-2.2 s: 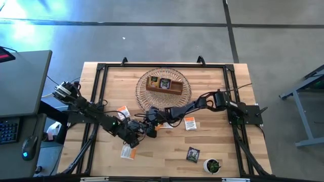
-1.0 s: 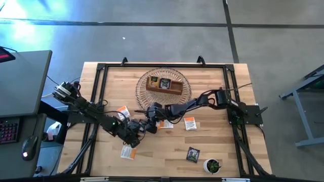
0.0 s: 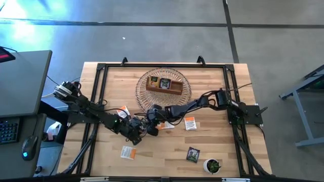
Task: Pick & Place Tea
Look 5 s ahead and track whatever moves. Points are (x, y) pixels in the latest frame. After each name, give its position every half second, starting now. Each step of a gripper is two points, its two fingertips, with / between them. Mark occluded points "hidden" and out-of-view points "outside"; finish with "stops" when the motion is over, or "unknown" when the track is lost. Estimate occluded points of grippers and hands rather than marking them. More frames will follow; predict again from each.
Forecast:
robot's left gripper: (138, 128)/(140, 132) (137, 129)/(139, 133) (138, 129)/(140, 133) (138, 129)/(140, 133) (138, 129)/(139, 133) (133, 123)/(135, 127) (139, 120)/(142, 123) (140, 122)/(142, 125) (142, 124)/(144, 127) stops
robot's right gripper: (146, 123)/(147, 123) (147, 127)/(146, 123) (150, 131)/(147, 125) (150, 125)/(149, 120) (152, 125)/(152, 124) (151, 127)/(151, 127) stops

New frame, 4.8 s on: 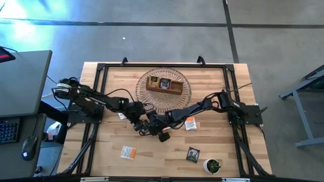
black tea packet: (145, 126) (148, 125) (151, 123) (152, 122) (152, 121) (152, 121) (154, 120) hidden hidden hidden hidden
robot's left gripper: (143, 125)/(144, 128) (143, 125)/(144, 125) (150, 124)/(150, 125) (151, 123)/(151, 123) (151, 122)/(151, 122) (151, 123)/(151, 123) (150, 120)/(151, 125) (149, 116)/(151, 121) stops
robot's right gripper: (151, 128)/(151, 128) (150, 129)/(150, 127) (159, 123)/(159, 120) (154, 117)/(154, 115) (152, 121)/(152, 119) (153, 122)/(153, 122) (157, 121)/(157, 121) (162, 91)/(162, 91) (165, 85)/(165, 85) (166, 83)/(166, 82) (165, 78)/(165, 75)

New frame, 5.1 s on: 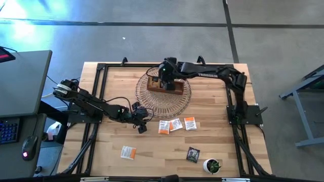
dark purple tea packet: (193, 155) (193, 155) (193, 155) hidden hidden hidden (173, 133) (166, 144) (165, 145) (158, 138) (156, 131)
robot's left gripper: (149, 115)/(150, 120) (149, 116)/(151, 121) (152, 118)/(154, 123) (153, 118)/(154, 123) (153, 117)/(154, 122) (153, 120)/(155, 124) (154, 126)/(156, 130) (154, 128)/(155, 131) (149, 137)/(151, 139) (150, 136)/(153, 138) (151, 133)/(154, 134)
robot's right gripper: (165, 77)/(165, 73) (169, 114)/(169, 111) (182, 154)/(181, 151) (194, 155)/(193, 153) (185, 143)/(185, 143) (167, 128)/(167, 128) (179, 134)/(179, 133) (171, 143)/(171, 143) (171, 141)/(171, 141) (165, 136)/(165, 136) (161, 131)/(161, 131)

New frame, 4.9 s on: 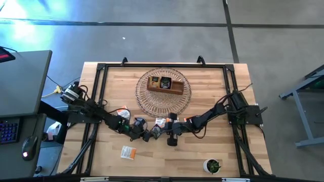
dark purple tea packet: (156, 131) (156, 131) (156, 131) (156, 132) (153, 134) (155, 133) (160, 129) (161, 127) stops
robot's left gripper: (151, 134)/(153, 136) (152, 129)/(155, 131) (151, 132)/(154, 134) (151, 134)/(151, 134) (150, 136)/(150, 136) (150, 134)/(150, 134) (155, 128)/(155, 128) (157, 127)/(157, 127) (157, 126)/(157, 126) (157, 129)/(157, 129) (159, 125)/(159, 126)
robot's right gripper: (161, 131)/(161, 131) (161, 131)/(161, 131) (162, 129)/(162, 129) (160, 130)/(160, 130) (159, 134)/(159, 134) (157, 129)/(156, 125) (158, 131)/(157, 125) (159, 128)/(159, 127) (159, 130)/(159, 130) (160, 130)/(160, 130) (161, 130)/(161, 129)

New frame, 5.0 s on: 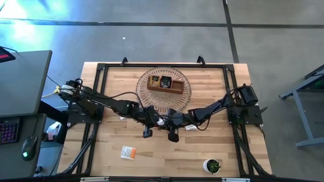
dark purple tea packet: (164, 126) (164, 125) (164, 123) (167, 116) (165, 112) (161, 113) (160, 114) (160, 114) (160, 114) (162, 106) (164, 93)
robot's left gripper: (159, 125)/(159, 126) (159, 125)/(159, 125) (157, 124)/(157, 129) (149, 114)/(149, 119) (150, 110)/(150, 116) (154, 114)/(154, 120) (157, 108)/(157, 114) (161, 111)/(161, 116) (161, 113)/(161, 113) (160, 105)/(160, 105) (161, 85)/(161, 85)
robot's right gripper: (161, 130)/(161, 129) (162, 129)/(162, 129) (162, 125)/(162, 125) (162, 116)/(162, 115) (165, 110)/(165, 109) (158, 115)/(158, 114) (159, 115)/(159, 115) (158, 115)/(158, 115) (158, 116)/(158, 114) (162, 120)/(162, 117) (165, 124)/(165, 120)

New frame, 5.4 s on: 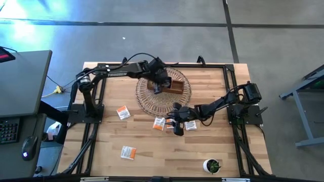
robot's left gripper: (165, 82)/(165, 82) (163, 79)/(163, 79) (163, 77)/(164, 80) (162, 79)/(163, 81) (169, 81)/(169, 82) (165, 77)/(165, 77) (149, 82)/(149, 82) (143, 103)/(143, 103) stops
robot's right gripper: (165, 124)/(165, 119) (165, 124)/(165, 119) (165, 124)/(165, 119) (165, 124)/(165, 119) (165, 123)/(165, 119) (164, 121)/(164, 117) (167, 119)/(167, 116) (164, 123)/(165, 120) (170, 122)/(171, 120) (178, 121)/(179, 119) (178, 122)/(179, 121)

